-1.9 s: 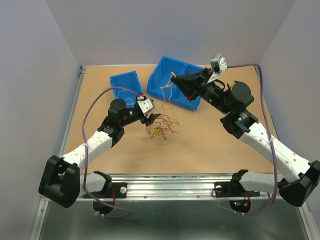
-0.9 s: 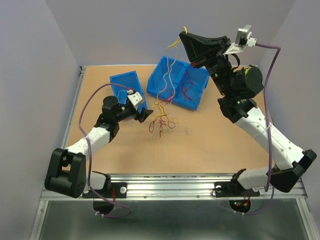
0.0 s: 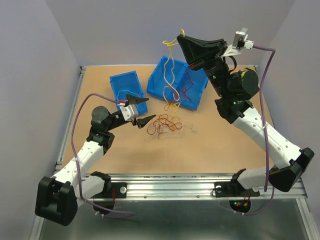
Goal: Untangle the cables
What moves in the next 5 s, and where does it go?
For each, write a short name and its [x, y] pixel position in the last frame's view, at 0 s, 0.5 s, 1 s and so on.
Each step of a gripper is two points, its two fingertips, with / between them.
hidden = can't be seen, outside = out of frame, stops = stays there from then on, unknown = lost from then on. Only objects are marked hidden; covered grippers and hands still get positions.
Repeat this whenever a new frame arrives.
thick yellow cable: [171, 71] [165, 73] [164, 74] [164, 74] [169, 76] [173, 51] [160, 60] [159, 68] [166, 68] [171, 71] [169, 78]
thin red cable: [171, 96] [163, 97] [163, 98] [163, 98] [165, 102] [164, 108] [140, 107] [83, 112] [49, 122] [49, 130] [77, 131]
robot's left gripper: [149, 99]/[156, 114] [157, 102]/[164, 117] [155, 96]/[164, 113] [166, 92]/[171, 101] [170, 114]/[170, 114] [165, 137]/[165, 137] [134, 121]/[134, 121] [58, 111]/[58, 111] [26, 117]/[26, 117] [18, 118]/[18, 118] [70, 110]/[70, 110]
robot's right gripper: [179, 34]/[179, 34] [172, 38]/[172, 38] [170, 38]/[170, 38] [170, 39]/[170, 39] [179, 32]/[179, 32] outside [167, 17]/[167, 17] [176, 27]/[176, 27] [181, 36]/[181, 36] [175, 48]/[175, 48] [171, 61]/[171, 61]

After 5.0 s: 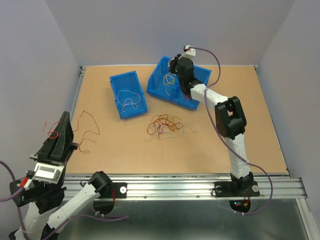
thin red cable: [77, 131] [120, 113] [141, 114] [145, 118] [146, 120] [147, 111] [163, 93] [173, 84] [183, 79] [192, 77] [192, 80]
robot's left gripper: [70, 110]/[70, 110] [117, 96]/[117, 96] [144, 98]/[144, 98] [148, 102]/[148, 102] [148, 102]/[148, 102] [144, 100]/[144, 100] [147, 99]/[147, 99] [148, 95]/[159, 102] [142, 92]/[158, 102] stops
robot's right gripper: [171, 61]/[171, 61] [160, 73]/[173, 73] [165, 107]/[173, 96] [160, 124]/[162, 111] [151, 129]/[151, 121] [153, 112]/[153, 112] [179, 79]/[179, 79] [185, 68]/[185, 68] [193, 59]/[193, 59] [202, 62]/[202, 62] [203, 73]/[203, 73]

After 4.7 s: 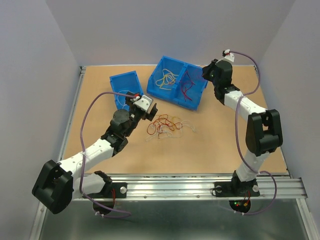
thin red cable: [194, 79] [192, 81] [189, 84] stops
dark red cable: [163, 125] [163, 125] [163, 125] [163, 125] [163, 125] [163, 125] [163, 126] [163, 127] [162, 132] [155, 140] [152, 134]
thin yellow cable: [167, 121] [167, 121] [167, 121] [167, 121] [167, 121] [167, 122] [167, 123] [167, 124] [166, 128] [155, 136] [152, 138]
white cable: [169, 131] [169, 131] [169, 131] [169, 131] [169, 131] [169, 131] [169, 131] [168, 131] [164, 132] [158, 128] [150, 105]
thin white cable: [167, 132] [167, 132] [167, 132] [167, 132] [167, 132] [167, 132] [167, 132] [166, 133] [162, 137] [151, 143] [151, 138]
robot's left gripper: [140, 93]/[155, 103] [140, 93]/[156, 103] [140, 93]/[156, 103] [147, 95]/[160, 107] [157, 104]/[165, 119] [165, 118]/[167, 127] [165, 127]/[165, 127] [167, 124]/[167, 124] [165, 122]/[165, 122] [162, 114]/[162, 114] [159, 94]/[159, 94]
robot's right gripper: [204, 68]/[204, 68] [200, 76]/[200, 76] [190, 83]/[193, 83] [190, 76]/[201, 77] [193, 109]/[202, 109] [196, 121]/[205, 121] [200, 121]/[208, 122] [191, 123]/[200, 122] [176, 127]/[184, 122] [163, 140]/[167, 128] [149, 133]/[151, 127]

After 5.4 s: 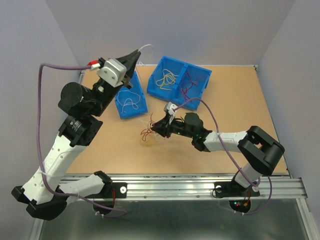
dark red cable: [150, 130] [153, 136] [156, 127] [135, 131] [135, 131] [136, 131] [136, 131] [147, 135] [154, 135] [160, 136] [160, 136]
thin yellow cable: [149, 139] [151, 145] [152, 140] [139, 138] [131, 141] [133, 140] [134, 139] [139, 136] [147, 136] [154, 137] [154, 137]
white cable: [145, 86] [131, 58] [126, 62] [117, 62] [134, 69] [128, 63] [122, 58] [90, 58] [133, 58] [121, 58] [117, 65]
thin white cable: [151, 134] [155, 131] [158, 123] [131, 128] [135, 126] [138, 127] [140, 128] [159, 142] [167, 145] [171, 143] [171, 143]
robot's left gripper: [139, 51]/[139, 51] [113, 13]/[113, 13] outside [109, 17]/[109, 17] [128, 27]/[128, 27] [123, 21]/[123, 21] outside outside [117, 14]/[117, 14] [104, 19]/[104, 19] [99, 22]/[99, 22]
robot's right gripper: [150, 129]/[151, 127] [157, 135]/[158, 134] [161, 133]/[161, 133] [155, 138]/[163, 125] [139, 112]/[147, 96] [130, 102]/[135, 95] [131, 121]/[131, 121] [153, 137]/[153, 137] [163, 135]/[163, 134] [169, 133]/[169, 133] [169, 133]/[170, 133]

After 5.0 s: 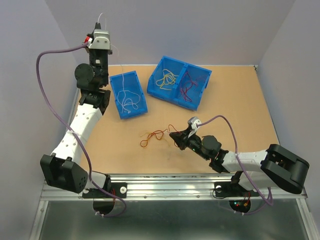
dark red cable: [160, 136] [160, 136] [160, 136] [160, 136] [160, 136] [161, 136] [163, 136] [165, 137] stops
thin yellow cable: [154, 137] [154, 137] [154, 137] [154, 137] [154, 137] [154, 137] [157, 138] [160, 139] stops
white cable: [117, 66] [120, 79] [126, 91] [127, 94] [127, 95] [126, 95] [128, 99] [129, 103] stops
thin white cable: [171, 143] [171, 143] [171, 143] [171, 143] [171, 143] [173, 143] [175, 144] [178, 146] stops
robot's left gripper: [99, 23]/[99, 23] [108, 39]/[108, 39] [113, 63]/[113, 63] [114, 69]/[114, 69] [107, 69]/[107, 69] [119, 83]/[119, 83] [121, 68]/[121, 68] [124, 83]/[124, 83] [130, 93]/[130, 93] [121, 80]/[131, 87] [129, 105]/[135, 116]
robot's right gripper: [169, 133]/[170, 133] [170, 133]/[170, 133] [170, 133]/[170, 133] [170, 134]/[170, 134] [170, 134]/[170, 133] [170, 133]/[171, 133] [174, 134]/[175, 133] [175, 135]/[175, 134] [175, 138]/[175, 138] [171, 133]/[171, 133] [172, 135]/[173, 135]

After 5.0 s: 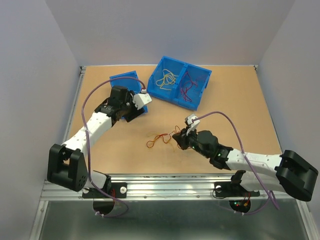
dark red cable: [166, 138] [166, 138] [166, 138] [166, 138] [166, 138] [165, 137] [165, 136] [166, 136] [166, 136] [166, 130] [166, 125]
thin yellow cable: [161, 140] [161, 140] [161, 140] [161, 140] [161, 140] [161, 140] [162, 141] [163, 143] [163, 143] [163, 133] [163, 124]
thin white cable: [178, 146] [178, 146] [178, 146] [178, 146] [177, 146] [176, 144] [177, 141] stops
robot's left gripper: [128, 103]/[134, 114] [135, 115]/[139, 126] [134, 114]/[136, 118] [134, 115]/[134, 115] [128, 97]/[129, 97] [128, 88]/[138, 99] [150, 105]/[158, 120] [161, 114]/[165, 131] [169, 121]/[171, 135] [171, 124]/[171, 124] [162, 113]/[162, 113]
robot's right gripper: [172, 135]/[173, 135] [173, 135]/[173, 135] [174, 136]/[174, 135] [174, 136]/[174, 135] [174, 136]/[174, 135] [170, 131]/[170, 131] [170, 127]/[170, 127] [170, 127]/[171, 127] [169, 126]/[169, 126] [171, 124]/[172, 124] [182, 124]/[193, 120]

